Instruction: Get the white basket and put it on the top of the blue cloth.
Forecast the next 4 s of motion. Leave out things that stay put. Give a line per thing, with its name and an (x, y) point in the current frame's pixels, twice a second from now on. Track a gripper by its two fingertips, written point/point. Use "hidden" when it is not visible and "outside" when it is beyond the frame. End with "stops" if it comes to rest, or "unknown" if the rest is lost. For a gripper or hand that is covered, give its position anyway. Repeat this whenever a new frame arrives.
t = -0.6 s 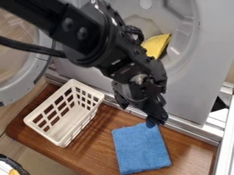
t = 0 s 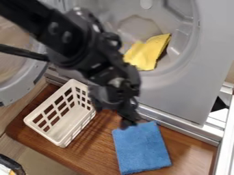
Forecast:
white plastic basket: (64, 113) (64, 113) (64, 113) (62, 114) (61, 115) (84, 124) (100, 130) (117, 137) (133, 143)
black robot gripper: (98, 111)/(123, 129) (87, 118)/(106, 131) (75, 125)/(90, 134) (72, 128)/(80, 133) (75, 128)/(81, 132) (98, 134)/(106, 140) (110, 136)/(124, 148) (122, 139)/(142, 156) (133, 141)/(159, 163)

